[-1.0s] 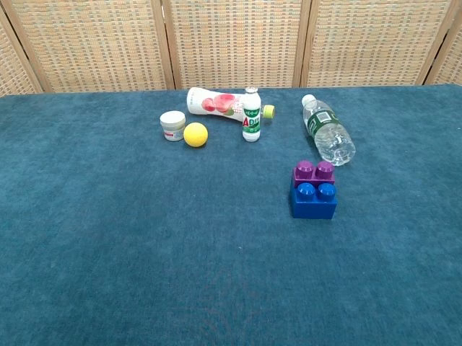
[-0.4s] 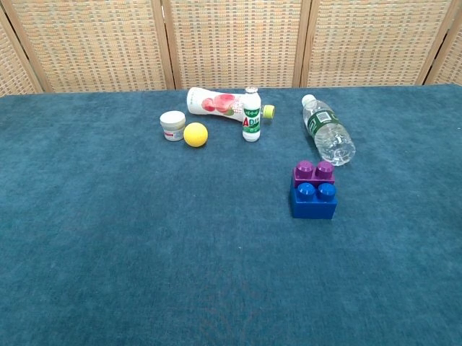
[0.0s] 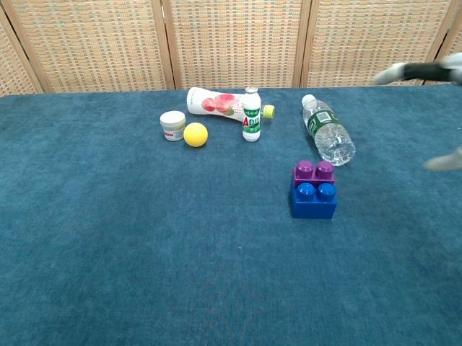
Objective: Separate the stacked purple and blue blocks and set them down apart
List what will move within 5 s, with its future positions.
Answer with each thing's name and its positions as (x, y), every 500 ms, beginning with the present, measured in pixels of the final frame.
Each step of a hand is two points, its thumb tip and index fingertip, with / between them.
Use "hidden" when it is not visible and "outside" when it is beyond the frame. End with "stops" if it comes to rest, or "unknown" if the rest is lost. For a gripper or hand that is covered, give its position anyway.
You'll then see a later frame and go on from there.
blue block: (313, 197) (313, 197) (313, 197) (313, 197) (312, 194) (290, 168) (236, 115) (196, 91) (181, 98) (176, 99) (173, 96)
purple block: (314, 175) (314, 175) (314, 175) (314, 175) (314, 171) (296, 144) (251, 90) (218, 72) (205, 82) (201, 82) (199, 80)
left robot hand: outside outside outside outside outside outside outside (72, 112)/(113, 40) (109, 103)/(145, 49) (135, 116)/(162, 72) (162, 122)/(177, 74)
right robot hand: (425, 166)/(375, 81) (323, 159)/(297, 119) (317, 168)/(304, 143) (313, 174)/(302, 154) (318, 175)/(312, 161) (301, 149)/(298, 137) (256, 97)/(257, 87) (223, 77)/(228, 70) (208, 86)/(216, 78) (204, 87)/(212, 78) (201, 85)/(209, 77)

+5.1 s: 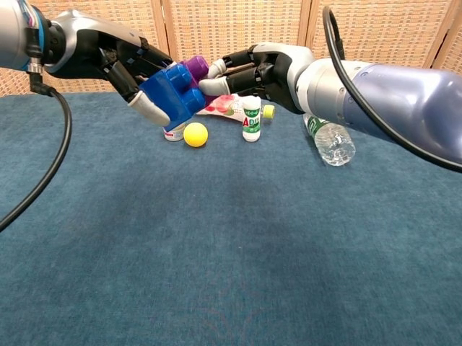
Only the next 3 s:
blue block: (172, 96) (173, 94) (152, 92) (75, 94) (19, 128) (32, 199) (31, 217)
purple block: (199, 80) (203, 80) (213, 77) (240, 80) (271, 143) (279, 198) (277, 200)
left robot hand: (168, 123)/(180, 73) (175, 114)/(182, 69) (153, 113)/(158, 67) (75, 115)/(85, 67) (10, 137)/(31, 83) (14, 151)/(40, 84) outside
right robot hand: (200, 85)/(209, 76) (203, 85)/(213, 76) (216, 80)/(226, 71) (244, 83)/(250, 73) (282, 143)/(275, 120) (327, 175)/(292, 105) (389, 149)/(352, 59)

